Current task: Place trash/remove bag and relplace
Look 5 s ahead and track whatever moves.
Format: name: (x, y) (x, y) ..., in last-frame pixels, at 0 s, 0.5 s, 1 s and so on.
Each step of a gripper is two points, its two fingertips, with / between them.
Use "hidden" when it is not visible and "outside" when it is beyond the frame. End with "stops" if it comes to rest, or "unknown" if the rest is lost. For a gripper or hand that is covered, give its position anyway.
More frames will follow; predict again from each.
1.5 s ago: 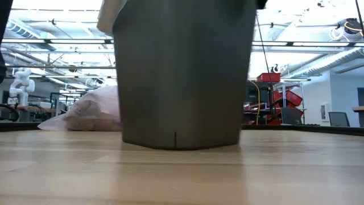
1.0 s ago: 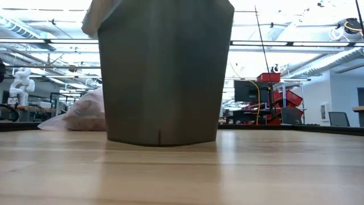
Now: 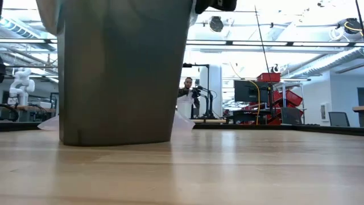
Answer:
dark gray trash bin: (121, 63) (119, 63) (117, 63) (115, 63) (106, 62) (96, 62) stops
light green trash bag: (115, 9) (113, 9) (111, 9) (108, 9) (100, 9) (93, 9) (93, 9) (94, 8) (93, 7) stops
right black gripper: (195, 13)/(198, 14) outside outside outside outside (168, 22)/(172, 19) (172, 17)/(175, 15) outside outside outside outside

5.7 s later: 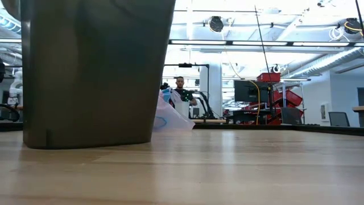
dark gray trash bin: (94, 61) (94, 61) (94, 61) (94, 61) (94, 61) (94, 61) (94, 61) (94, 61) (86, 62) (75, 63) (75, 63)
light green trash bag: (91, 6) (91, 6) (91, 6) (91, 6) (91, 6) (91, 6) (92, 6) (94, 8) (91, 10) (84, 13) (84, 13)
right black gripper: outside outside outside outside outside outside outside (183, 3)/(188, 4) (176, 16)/(181, 17) (167, 33)/(172, 35) outside

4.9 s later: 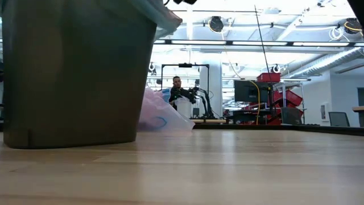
dark gray trash bin: (75, 63) (75, 63) (75, 63) (77, 60) (82, 60) (82, 60) (82, 60) (82, 60) (85, 60) (79, 60) (67, 60)
light green trash bag: (84, 13) (84, 13) (84, 13) (88, 9) (100, 9) (100, 9) (100, 9) (100, 10) (101, 10) (96, 10) (88, 11)

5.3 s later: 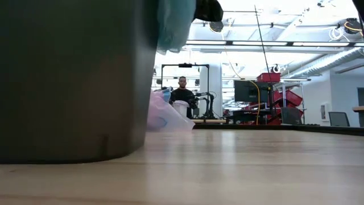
dark gray trash bin: (60, 60) (64, 58) (68, 56) (72, 55) (78, 57) (84, 59) (92, 61) (98, 63) (98, 63) (98, 63) (101, 63)
light green trash bag: (82, 11) (87, 10) (91, 9) (95, 9) (99, 10) (103, 12) (110, 13) (117, 13) stops
right black gripper: (165, 20)/(169, 22) outside outside outside outside outside (171, 5)/(175, 6) outside outside outside outside

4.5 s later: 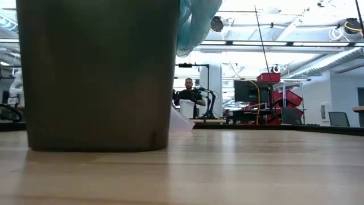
dark gray trash bin: (98, 63) (101, 63) (123, 64) (144, 65) (144, 65) (144, 65) (136, 64) (131, 64) (156, 60) (173, 57) (192, 58)
light green trash bag: (117, 13) (117, 13) (138, 14) (155, 11) (155, 14) (155, 14) (144, 14) (138, 14) (159, 9) (172, 7) (185, 6)
left black gripper: outside outside outside outside outside outside outside outside (115, 20)/(118, 20) (126, 20)/(130, 20) (135, 24)/(139, 24)
right black gripper: outside outside outside outside outside outside outside outside outside (226, 13)/(230, 14) (238, 28)/(241, 30)

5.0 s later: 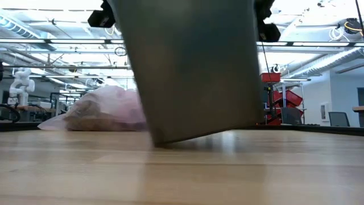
dark gray trash bin: (192, 58) (199, 61) (199, 63) (197, 63) (197, 63) (197, 63) (197, 63) (197, 63) (195, 63) (195, 63) (198, 63)
light green trash bag: (185, 6) (200, 7) (205, 7) (205, 8) (205, 8) (205, 8) (205, 8) (205, 8) (197, 7) (195, 10) (199, 13)
left black gripper: (135, 24)/(139, 24) (145, 22)/(149, 22) (145, 16)/(152, 14) (141, 10)/(152, 6) (142, 10)/(153, 7) (143, 13)/(154, 10) (146, 13)/(151, 11) (144, 12)/(147, 10) (128, 6)/(131, 5) (126, 17)/(129, 16) (131, 31)/(135, 30)
right black gripper: (238, 28)/(241, 30) (239, 31)/(242, 32) (239, 31)/(242, 32) (239, 31)/(242, 32) (239, 31)/(242, 32) (239, 31)/(242, 32) (239, 31)/(242, 32) (239, 31)/(242, 32) (243, 30)/(247, 31) (251, 33)/(254, 35) (257, 43)/(261, 44)

